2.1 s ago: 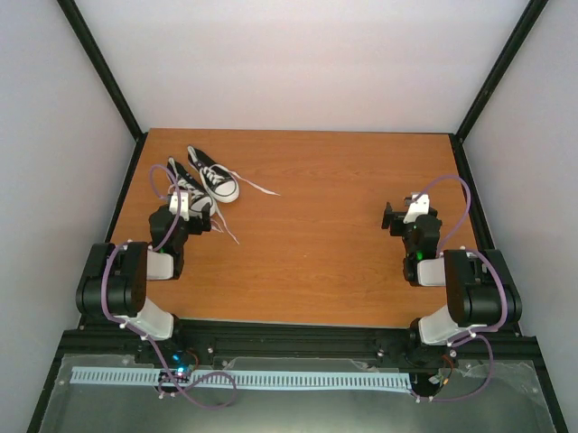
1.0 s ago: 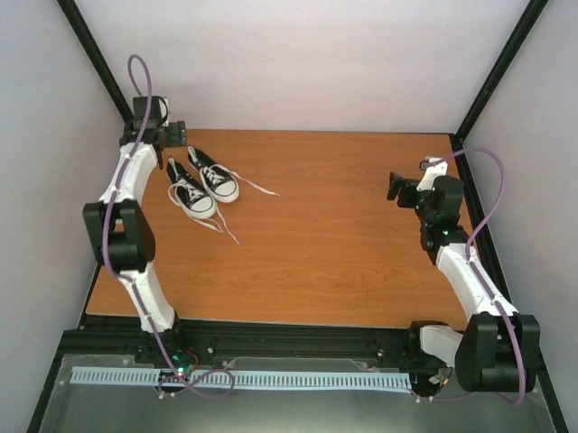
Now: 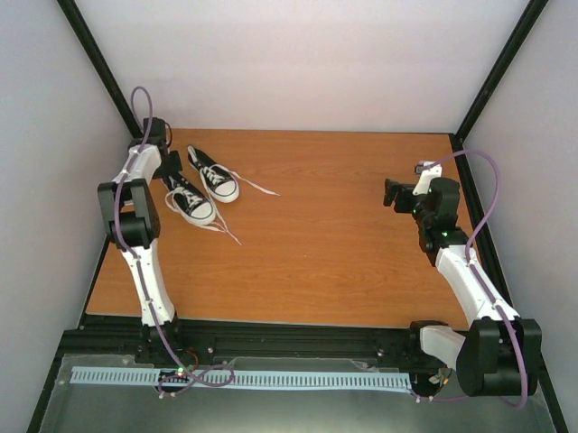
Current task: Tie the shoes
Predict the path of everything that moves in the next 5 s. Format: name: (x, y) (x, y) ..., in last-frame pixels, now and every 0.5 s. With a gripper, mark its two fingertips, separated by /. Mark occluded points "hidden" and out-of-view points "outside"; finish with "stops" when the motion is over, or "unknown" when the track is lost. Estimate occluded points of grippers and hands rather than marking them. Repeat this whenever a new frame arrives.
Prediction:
black sneaker with white laces: (189, 197) (188, 184) (239, 217) (296, 258) stops
robot's left gripper: (166, 172)/(167, 172) (174, 150)/(174, 149) (246, 172)/(247, 172) (300, 220)/(301, 220) (290, 208)/(319, 214) (209, 194)/(229, 206) (215, 228)/(227, 244) (216, 227)/(223, 238) (212, 234)/(221, 250) (212, 236)/(221, 252) (215, 241)/(218, 247)
robot's right gripper: (386, 181)/(419, 183) (381, 181)/(413, 182) (364, 182)/(392, 176) (357, 189)/(383, 180) (339, 198)/(362, 183) (264, 238)/(276, 211) (234, 275)/(237, 253) (232, 270)/(233, 257) (246, 264)/(247, 264) (330, 186)/(330, 186) (351, 192)/(352, 192)

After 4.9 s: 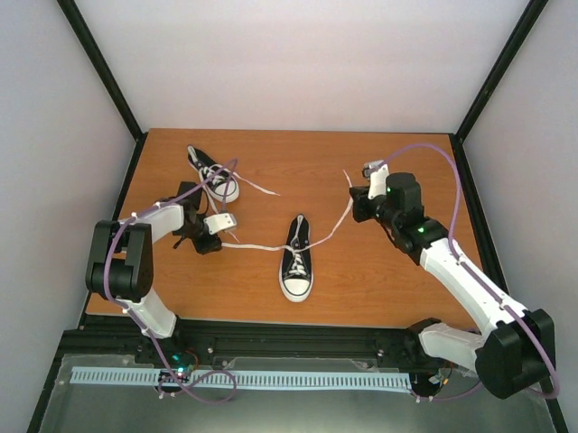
robot's left gripper: (214, 239)/(219, 249) (211, 224)/(211, 224) (264, 231)/(264, 231) (273, 228)/(273, 228) (285, 214)/(285, 214) (280, 198)/(286, 218) (283, 225)/(288, 245) (287, 232)/(289, 239) (288, 224)/(288, 224) stops
robot's right gripper: (351, 190)/(352, 190) (343, 198)/(344, 198) (276, 211)/(278, 209) (291, 217)/(299, 208) (294, 220)/(301, 206) (296, 207)/(296, 207) (310, 205)/(310, 205) (312, 209)/(312, 209) (311, 210)/(312, 210) (292, 237)/(298, 232) (301, 247)/(313, 236)

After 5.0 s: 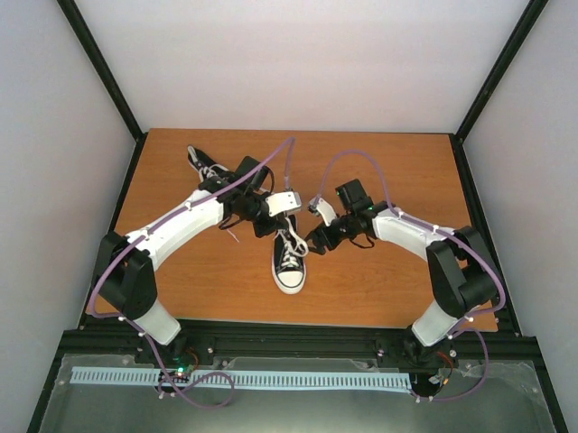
robot's left gripper: (288, 227)/(288, 227) (286, 229)/(286, 229) (284, 227)/(284, 227) (283, 226)/(283, 226) (284, 226)/(284, 226) (277, 222)/(277, 222) (274, 230)/(277, 237) (256, 242)/(259, 256) (268, 237)/(271, 246) (242, 233)/(242, 233) (176, 272)/(176, 272)
robot's right gripper: (301, 247)/(313, 236) (314, 228)/(338, 220) (305, 237)/(314, 227) (293, 242)/(300, 236) (288, 231)/(295, 226) (277, 246)/(277, 246) (303, 256)/(303, 256) (303, 257)/(303, 256) (303, 255)/(303, 254) (325, 242)/(326, 242) (357, 248)/(357, 248)

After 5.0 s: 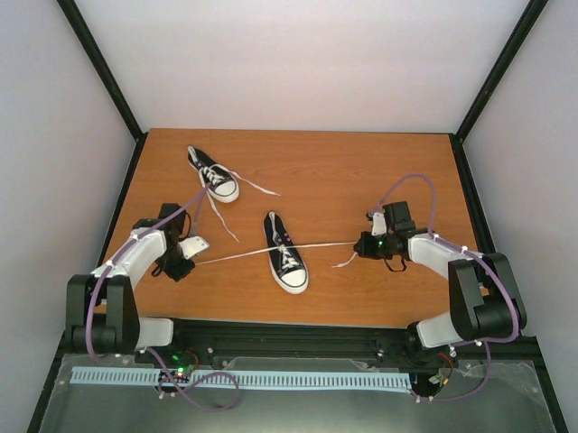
robot's left gripper: (178, 272)/(178, 272) (178, 256)/(178, 256) (244, 263)/(244, 263) (266, 258)/(266, 258) (246, 188)/(246, 188) (251, 193)/(251, 193) (253, 192)/(254, 192) (268, 278)/(268, 281) (265, 242)/(265, 253) (276, 227)/(275, 239) (280, 231)/(280, 231)
robot's right gripper: (355, 248)/(356, 248) (353, 253)/(353, 253) (311, 268)/(312, 268) (303, 276)/(303, 276) (312, 255)/(331, 249) (270, 239)/(277, 227) (270, 237)/(272, 233) (276, 229)/(276, 229) (277, 232)/(277, 231) stops

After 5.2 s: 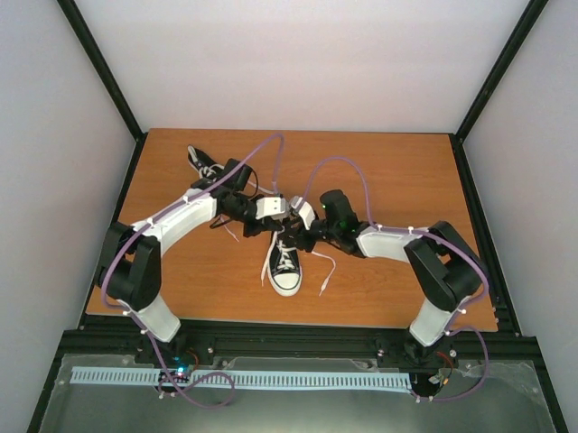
robot's left gripper: (281, 228)/(281, 228) (281, 221)/(281, 221) (282, 221)/(282, 221) (278, 224)/(278, 236) (278, 224)/(276, 239) (280, 228)/(278, 238) (279, 239)/(279, 240) (277, 236)/(277, 237) (275, 240)/(275, 240) stops
robot's right gripper: (278, 237)/(283, 229) (274, 248)/(290, 231) (276, 231)/(278, 229) (280, 238)/(280, 238) (277, 238)/(277, 238) (277, 240)/(277, 239) (283, 239)/(291, 229) (328, 257)/(350, 252) (334, 266)/(336, 266) (284, 211)/(284, 211) (261, 221)/(262, 221)

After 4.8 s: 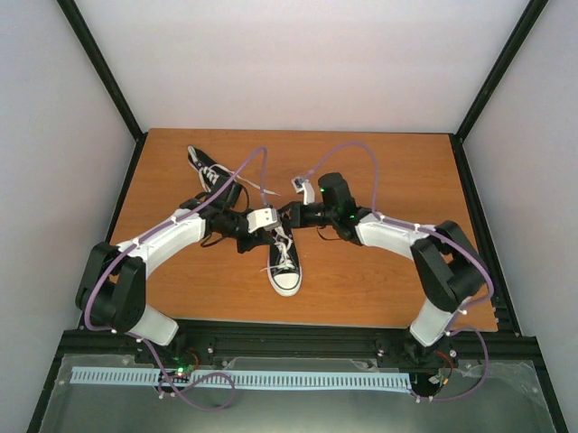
robot's left gripper: (275, 242)/(275, 242) (274, 243)/(274, 243) (274, 243)/(274, 243) (273, 242)/(273, 242) (273, 242)/(273, 242) (274, 240)/(274, 241) (267, 225)/(270, 238) (257, 221)/(261, 231) (266, 233)/(268, 245) (267, 242)/(267, 242) (257, 215)/(257, 215)
robot's right gripper: (273, 216)/(273, 216) (261, 226)/(268, 225) (276, 227)/(284, 221) (277, 246)/(283, 236) (274, 249)/(279, 240) (273, 245)/(276, 239) (275, 241)/(275, 241) stops

